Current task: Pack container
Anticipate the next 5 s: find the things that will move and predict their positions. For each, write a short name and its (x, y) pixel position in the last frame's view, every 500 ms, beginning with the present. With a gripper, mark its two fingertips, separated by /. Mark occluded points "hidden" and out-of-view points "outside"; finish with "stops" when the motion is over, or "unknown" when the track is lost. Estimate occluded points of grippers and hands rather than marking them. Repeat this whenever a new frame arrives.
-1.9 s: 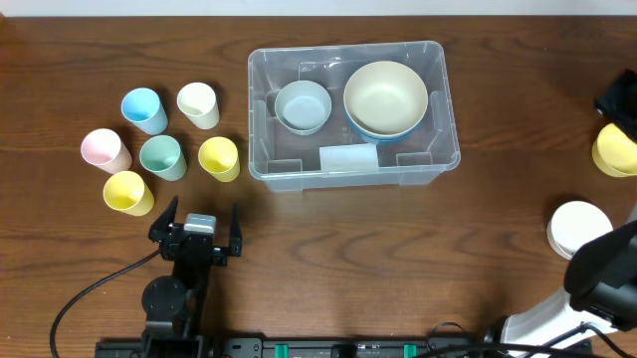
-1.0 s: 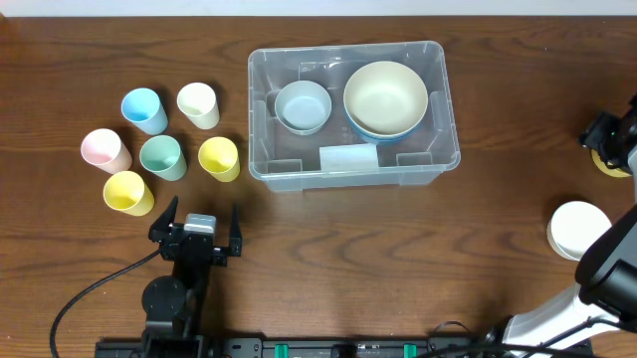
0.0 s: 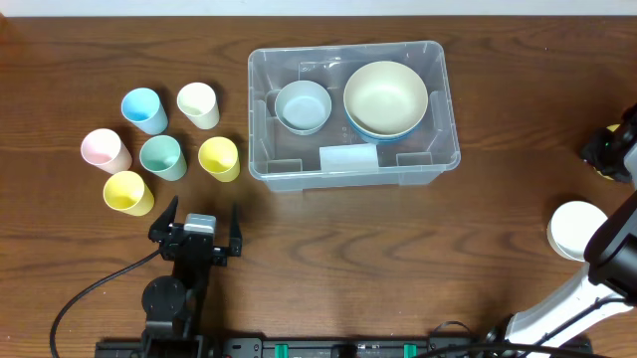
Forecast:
small yellow bowl: (617, 152) (604, 173) (561, 133) (528, 50) (374, 55) (301, 99) stops
robot's right gripper: (589, 152)/(606, 163) (580, 154)/(583, 156) (538, 115)/(538, 115) (503, 30)/(503, 30) (328, 46)/(328, 46) (283, 100)/(283, 100) (273, 108)/(289, 99) (282, 110)/(302, 100) (402, 85)/(430, 82) (495, 98)/(527, 104) (558, 154)/(590, 170)

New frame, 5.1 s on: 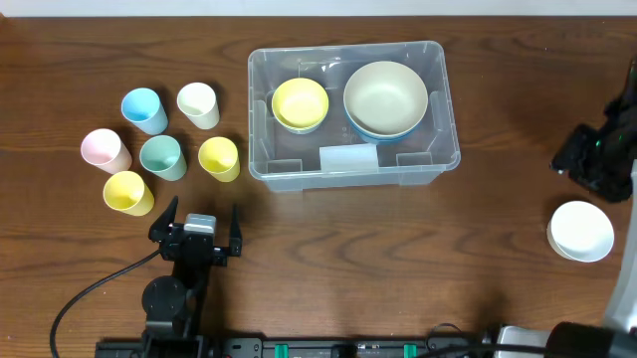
small white bowl: (580, 231) (580, 231) (580, 231) (580, 231) (572, 216) (562, 197) (552, 179) (438, 62) (328, 51) (317, 80) (300, 102)
robot's right gripper: (558, 167)/(588, 184) (557, 197)/(578, 217) (551, 202)/(572, 222) (547, 214)/(561, 227) (550, 221)/(554, 225) (553, 220)/(553, 220) (531, 149)/(531, 149) (408, 69)/(408, 69) (302, 76)/(302, 76) (292, 94)/(292, 94) (273, 109)/(298, 98)

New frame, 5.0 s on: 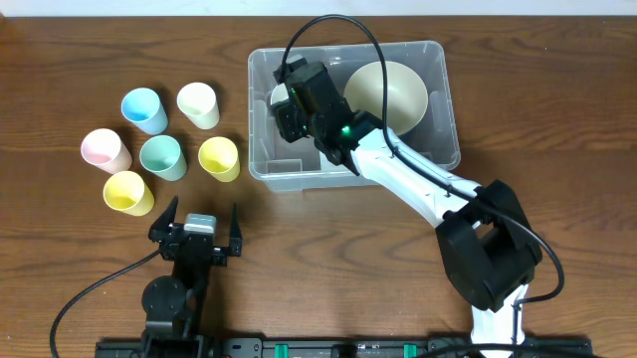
robot's left gripper: (180, 197)/(234, 205) (180, 197)/(234, 205) (180, 197)/(234, 205) (180, 197)/(234, 205) (180, 197)/(234, 205) (181, 197)/(234, 205) (184, 210)/(237, 213) (178, 176)/(234, 172) (191, 176)/(243, 169) (172, 166)/(214, 135) (193, 185)/(221, 156)
robot's right gripper: (273, 109)/(298, 98) (283, 119)/(309, 107) (416, 85)/(462, 81) (526, 85)/(582, 108) (543, 103)/(591, 133) stops

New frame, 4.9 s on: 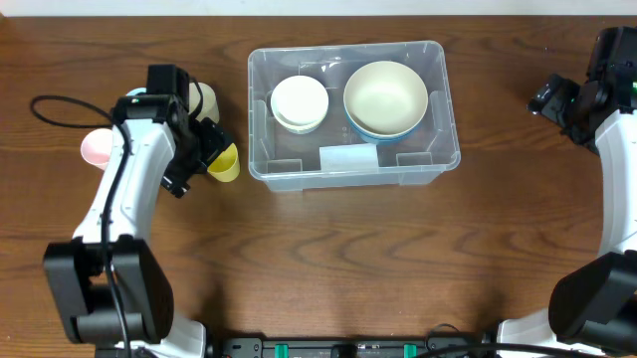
yellow cup: (219, 159) (219, 159) (217, 162) (213, 166) (222, 150) (294, 125) (335, 135) (352, 153) (351, 159) stops
robot's left gripper: (189, 185)/(222, 151) (204, 182)/(219, 165) (210, 175)/(211, 174) (196, 179)/(197, 179) (202, 161)/(203, 161) (279, 122)/(280, 122) (319, 138)/(320, 139) (337, 155)/(338, 155) (329, 157)/(341, 160) (316, 154)/(339, 160) (272, 106)/(305, 109)

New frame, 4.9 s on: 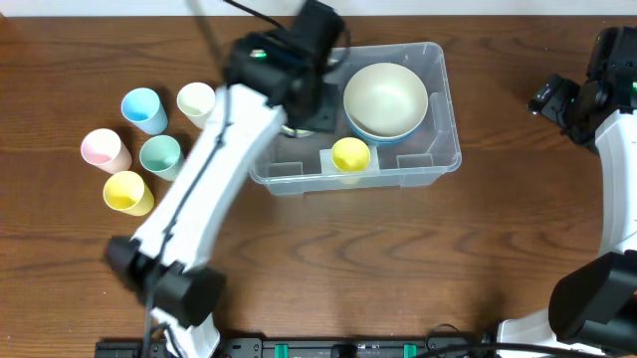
white cup: (199, 105) (199, 105) (199, 105) (199, 105) (196, 112) (186, 109) (177, 89) hidden hidden (352, 153) (352, 153)
robot's left gripper: (294, 113)/(325, 117) (183, 96)/(216, 87) (195, 106)/(220, 103) (204, 109)/(228, 108) (216, 107)/(217, 107) (199, 111)/(200, 110) (247, 92)/(248, 92) (364, 152)/(365, 153) (367, 161)/(368, 162) (343, 144)/(369, 166) (303, 121)/(338, 139)

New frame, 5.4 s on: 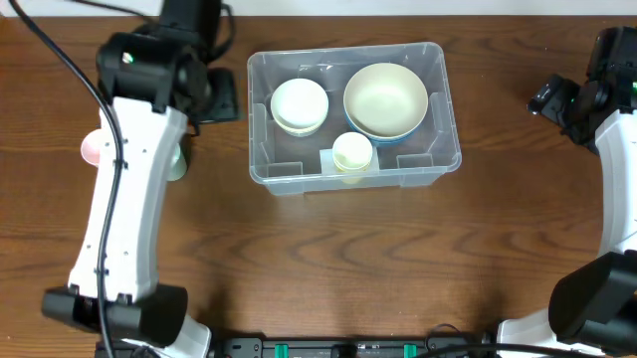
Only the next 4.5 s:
robot's left gripper: (179, 110)/(222, 106) (155, 157)/(190, 146) (170, 170)/(200, 162) (172, 167)/(199, 160) (174, 149)/(196, 145) (178, 146)/(194, 144) (185, 155)/(186, 155) (188, 140)/(189, 140) (278, 137)/(279, 137) (324, 103)/(325, 104)

